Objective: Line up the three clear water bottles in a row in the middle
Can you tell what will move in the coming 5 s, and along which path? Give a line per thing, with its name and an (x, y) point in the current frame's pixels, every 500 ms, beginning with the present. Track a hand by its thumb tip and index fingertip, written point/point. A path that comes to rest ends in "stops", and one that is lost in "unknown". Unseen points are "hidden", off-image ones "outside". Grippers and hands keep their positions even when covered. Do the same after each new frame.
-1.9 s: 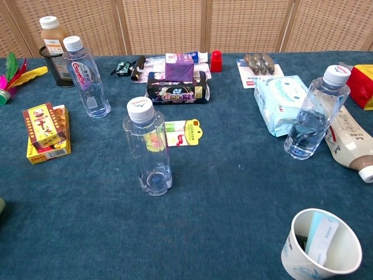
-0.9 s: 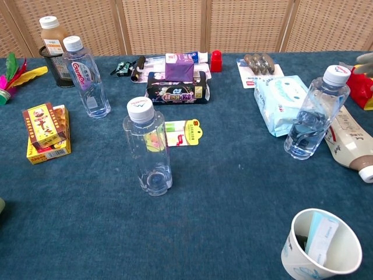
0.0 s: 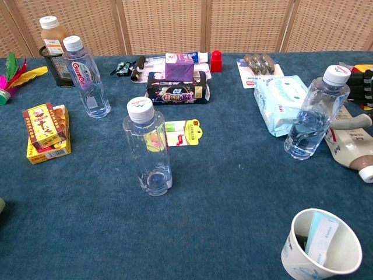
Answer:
clear water bottle with white cap: (316, 114) (312, 117) (315, 109) (277, 128) (233, 134) (215, 135) (217, 139) (214, 145) (225, 147) stops
right robot hand: (328, 124)/(318, 93) (318, 123)/(304, 100) (324, 120)/(307, 91) (287, 141)/(263, 115) (242, 146)/(214, 124) (222, 145)/(198, 122) (227, 145)/(200, 125) (228, 143)/(198, 128) (262, 149)/(230, 107) (299, 153)/(258, 104) outside

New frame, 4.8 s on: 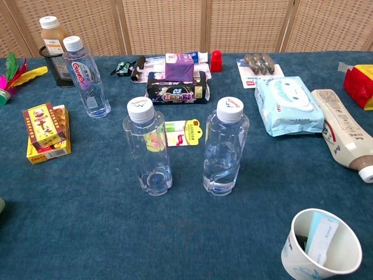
clear water bottle with Ganten label: (87, 79) (87, 79) (87, 79) (87, 79) (87, 79) (89, 76) (86, 66) (91, 69) (90, 99) (80, 128) (78, 144)
left robot hand: outside outside (34, 94)/(36, 36) (51, 98)/(52, 43) (80, 104)/(82, 55) (93, 92)/(94, 63) (91, 83)/(93, 54) (94, 91)/(108, 60) (88, 124)/(112, 90) (77, 152)/(105, 119) (75, 168)/(104, 136)

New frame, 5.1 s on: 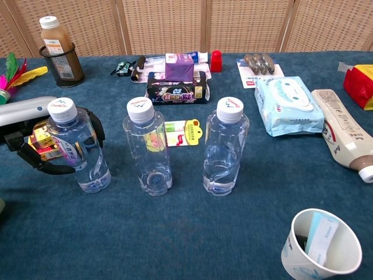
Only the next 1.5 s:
left robot hand: (75, 170)/(104, 139) (74, 173)/(108, 133) (55, 165)/(100, 102) (31, 146)/(78, 75)

